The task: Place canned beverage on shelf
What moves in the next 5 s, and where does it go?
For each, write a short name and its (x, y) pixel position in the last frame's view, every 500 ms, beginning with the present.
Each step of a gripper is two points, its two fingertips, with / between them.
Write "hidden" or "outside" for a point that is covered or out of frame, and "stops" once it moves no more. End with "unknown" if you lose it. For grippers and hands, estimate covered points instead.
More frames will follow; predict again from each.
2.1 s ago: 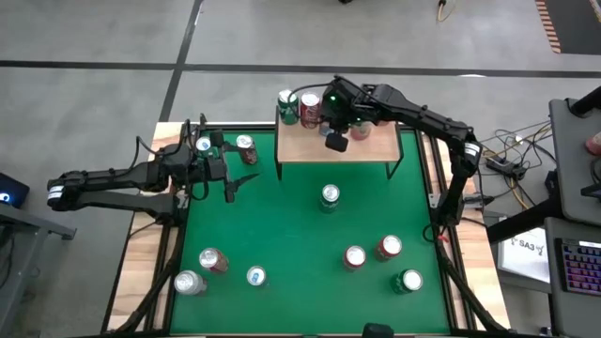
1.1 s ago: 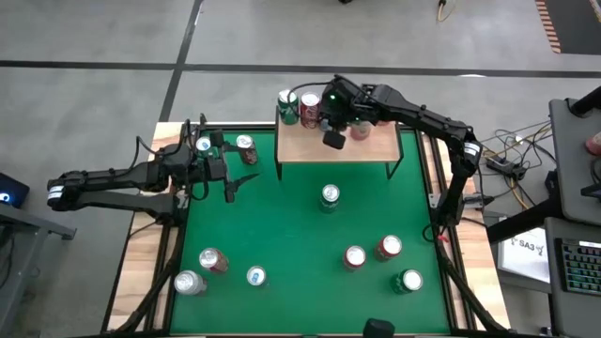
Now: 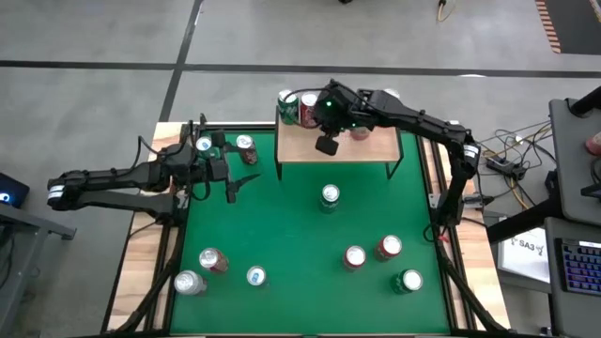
robot's left gripper: (257, 151)/(261, 172) (266, 156)/(268, 177) (261, 168)/(260, 189) (233, 162)/(236, 185) (225, 161)/(228, 184) (223, 160)/(227, 183) (223, 160)/(227, 183) (224, 160)/(228, 183) (249, 158)/(251, 176) (293, 153)/(293, 153) (307, 138)/(307, 138)
robot's right gripper: (319, 125)/(319, 125) (315, 130)/(315, 130) (314, 133)/(314, 133) (305, 127)/(305, 127) (308, 117)/(308, 116) (305, 118)/(306, 118) (309, 114)/(310, 114) (309, 114)/(309, 114) (317, 125)/(317, 125) (340, 135)/(340, 135) (341, 142)/(341, 142)

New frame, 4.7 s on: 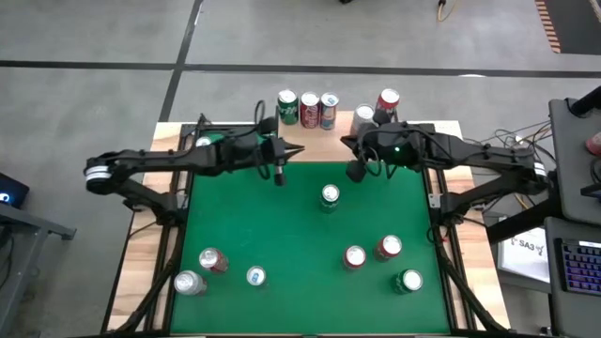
robot's left gripper: (303, 147)/(303, 147) (307, 139)/(307, 139) (306, 135)/(306, 135) (308, 127)/(308, 127) (312, 120)/(312, 120) (310, 116)/(310, 116) (308, 113)/(308, 113) (307, 111)/(307, 111) (309, 115)/(309, 115) (282, 138)/(282, 138) (251, 142)/(251, 142)
robot's right gripper: (341, 139)/(341, 139) (337, 145)/(337, 145) (330, 151)/(330, 151) (330, 151)/(330, 151) (331, 150)/(331, 149) (332, 147)/(332, 146) (332, 146)/(332, 146) (332, 146)/(332, 146) (333, 147)/(333, 146) (332, 147)/(332, 147) (335, 151)/(335, 151)

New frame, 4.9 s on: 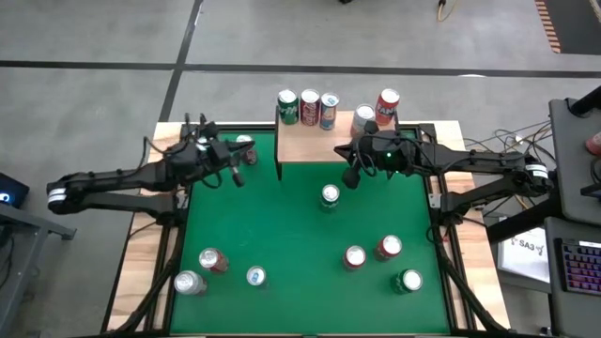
robot's left gripper: (254, 142)/(254, 142) (248, 149)/(248, 149) (245, 141)/(245, 141) (245, 141)/(245, 141) (244, 141)/(244, 141) (244, 141)/(244, 141) (245, 141)/(245, 141) (246, 141)/(246, 141) (260, 163)/(260, 163) (268, 190)/(268, 190) (252, 220)/(252, 220)
robot's right gripper: (334, 149)/(334, 149) (336, 140)/(336, 140) (327, 114)/(327, 114) (325, 114)/(325, 114) (331, 108)/(332, 108) (329, 111)/(329, 110) (329, 109)/(329, 109) (316, 130)/(316, 130) (316, 163)/(316, 163) (347, 178)/(347, 178) (355, 190)/(355, 190)

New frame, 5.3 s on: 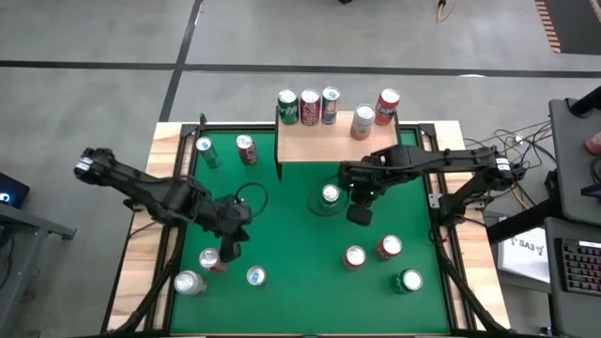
red cola can: (214, 261) (214, 261) (214, 261) (214, 261) (215, 260) (228, 250) (253, 220) (257, 216) (261, 213) (264, 209) (265, 210)
robot's left gripper: (248, 240)/(248, 240) (217, 248)/(220, 256) (205, 245)/(217, 267) (202, 247)/(215, 268) (207, 252)/(217, 270) (219, 239)/(227, 257) (241, 211)/(250, 228) (246, 207)/(255, 224) (254, 201)/(262, 219) stops
robot's right gripper: (353, 199)/(353, 199) (352, 201)/(352, 201) (351, 203)/(351, 203) (351, 203)/(351, 203) (350, 203)/(350, 203) (334, 199)/(335, 198) (302, 199)/(303, 198) (290, 217)/(290, 202) (276, 225)/(275, 206) (271, 220)/(271, 201) (270, 222)/(270, 200)

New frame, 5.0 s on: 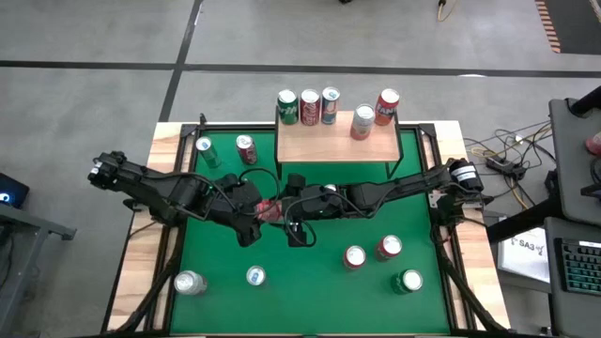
red cola can: (265, 210) (265, 210) (269, 202) (283, 183) (298, 167) (307, 154) (316, 141) (318, 138) stops
robot's left gripper: (255, 200)/(263, 219) (257, 200)/(265, 219) (259, 194)/(265, 219) (265, 179)/(263, 207) (267, 178)/(268, 206) (269, 163)/(273, 190) (267, 140)/(272, 166) (266, 136)/(272, 161) (266, 136)/(272, 161) (271, 138)/(276, 163) (285, 139)/(289, 160)
robot's right gripper: (270, 222)/(270, 200) (266, 224)/(266, 201) (270, 218)/(270, 199) (286, 190)/(288, 171) (298, 168)/(306, 151) (306, 148)/(317, 136) (310, 143)/(324, 135) (310, 143)/(325, 136) (309, 142)/(328, 133) (315, 137)/(333, 127) (330, 143)/(340, 130)

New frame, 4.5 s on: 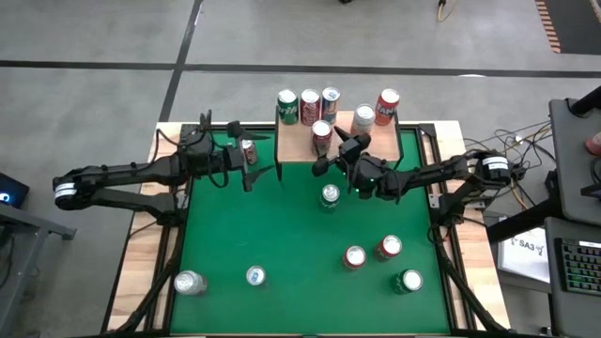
robot's left gripper: (271, 138)/(276, 163) (285, 139)/(289, 160) (312, 129)/(312, 130) (313, 122)/(313, 122) (314, 125)/(314, 125) (313, 128)/(313, 128) (312, 129)/(312, 129) (312, 126)/(312, 126) (312, 129)/(312, 129) (310, 128)/(310, 128) (304, 126)/(304, 126)
robot's right gripper: (315, 137)/(333, 127) (330, 143)/(340, 130) (341, 126)/(342, 125) (334, 122)/(334, 122) (326, 124)/(326, 124) (326, 125)/(326, 125) (326, 121)/(326, 121) (330, 128)/(330, 128) (327, 133)/(327, 133) (330, 128)/(330, 128) (323, 139)/(323, 139)

